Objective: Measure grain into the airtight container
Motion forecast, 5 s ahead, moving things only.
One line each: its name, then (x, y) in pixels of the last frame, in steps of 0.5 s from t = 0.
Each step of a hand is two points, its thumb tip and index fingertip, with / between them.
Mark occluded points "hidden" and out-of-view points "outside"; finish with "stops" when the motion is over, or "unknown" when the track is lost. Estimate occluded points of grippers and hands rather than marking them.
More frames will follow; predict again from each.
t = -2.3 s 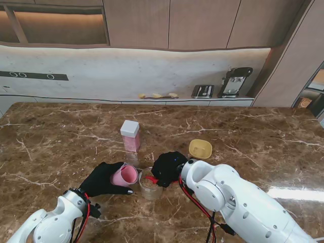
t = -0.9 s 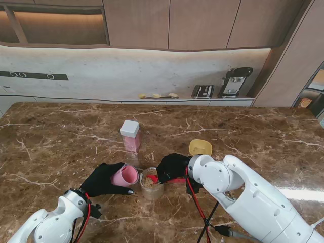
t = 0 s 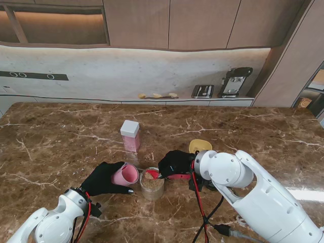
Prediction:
red spoon: (166, 176) (164, 169) (160, 170) (155, 173) (153, 173) (149, 175) (147, 175) (147, 174) (148, 174) (148, 173) (155, 167)
right hand: (159, 177)/(159, 171) (156, 169)/(158, 163) (152, 171)/(153, 164) (149, 174)/(150, 167) (149, 176)/(148, 169) (143, 178)/(141, 170) (141, 178)/(138, 170) (142, 177)/(139, 170) (143, 177)/(140, 169) (145, 176)/(141, 169) (150, 170)/(149, 162)

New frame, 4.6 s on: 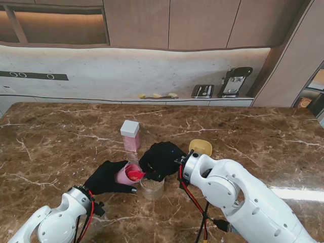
red spoon: (148, 173) (156, 166) (170, 166) (170, 176) (169, 176) (169, 176) (167, 176) (165, 177) (163, 180) (163, 183) (163, 184)
right hand: (145, 176)/(141, 169) (151, 168)/(150, 161) (164, 168)/(163, 161) (163, 179)/(163, 171) (162, 178)/(162, 171) (162, 178)/(161, 171) (160, 179)/(159, 171) (159, 180)/(157, 173) (157, 183)/(155, 175) (156, 185)/(154, 177) (156, 186)/(154, 177)

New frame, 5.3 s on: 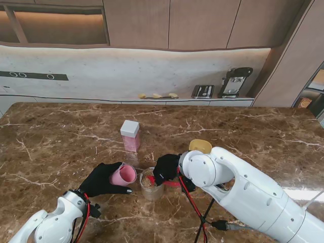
pink cup: (123, 175) (124, 175) (127, 174) stops
red spoon: (165, 182) (167, 178) (166, 173) (164, 172) (157, 175) (153, 176) (151, 177) (150, 175) (148, 172) stops
left hand: (131, 191)/(121, 163) (131, 190)/(122, 162) (135, 190)/(126, 162) (137, 190)/(129, 162) (138, 189)/(130, 162) (139, 189)/(131, 161) (138, 190)/(130, 161) (137, 190)/(129, 162) stops
right hand: (156, 184)/(155, 176) (158, 179)/(158, 171) (158, 174)/(159, 167) (156, 173)/(156, 165) (150, 176)/(150, 168) (146, 177)/(146, 169) (143, 180)/(142, 171) (142, 178)/(141, 169) (143, 175)/(139, 166) stops

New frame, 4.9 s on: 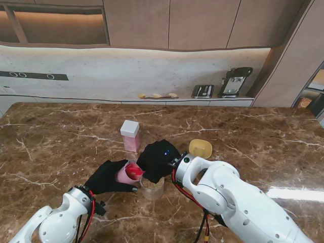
red spoon: (146, 171) (147, 170) (148, 169) (154, 164) (172, 155) (194, 147) (209, 144) (212, 147) (210, 148) (208, 147) (207, 147)
right hand: (143, 175)/(138, 166) (144, 174)/(139, 165) (144, 172)/(140, 164) (150, 167)/(146, 158) (165, 157)/(165, 149) (187, 146)/(188, 139) (203, 145)/(204, 138) (206, 148)/(206, 141) (204, 149)/(204, 143) (203, 148)/(202, 141) (203, 145)/(202, 138)

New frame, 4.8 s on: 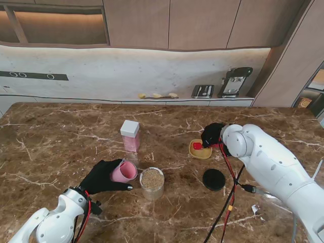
pink cup: (124, 172) (124, 172) (123, 171) (123, 169) (123, 167) (119, 161) (107, 151) (92, 150) (86, 154) (88, 156) (93, 155)
red spoon: (208, 145) (207, 150) (207, 153) stops
left hand: (132, 187)/(122, 160) (132, 187)/(122, 160) (132, 187)/(121, 159) (132, 184)/(120, 157) (132, 182)/(119, 154) (130, 175)/(115, 149) (120, 163)/(99, 141) (108, 160)/(82, 142) (102, 163)/(78, 145) (103, 164)/(88, 144) (107, 163)/(91, 145)
right hand: (203, 146)/(202, 140) (203, 142)/(202, 135) (202, 140)/(201, 132) (198, 143)/(199, 133) (194, 147)/(197, 133) (191, 149)/(195, 134) (190, 150)/(194, 136) (189, 151)/(193, 137) (186, 154)/(189, 140) stops

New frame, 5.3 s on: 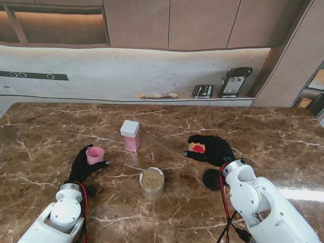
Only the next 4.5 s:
pink cup: (95, 155) (95, 155) (94, 157) (91, 158) (90, 159) (90, 159) (88, 160) (86, 162) stops
left hand: (109, 162)/(93, 145) (110, 161)/(92, 145) (107, 165)/(90, 147) (106, 167)/(87, 149) (103, 168)/(86, 149) (102, 168)/(85, 149) (100, 170)/(84, 150) (96, 172)/(81, 152) (96, 173)/(80, 152) (95, 176)/(79, 153)

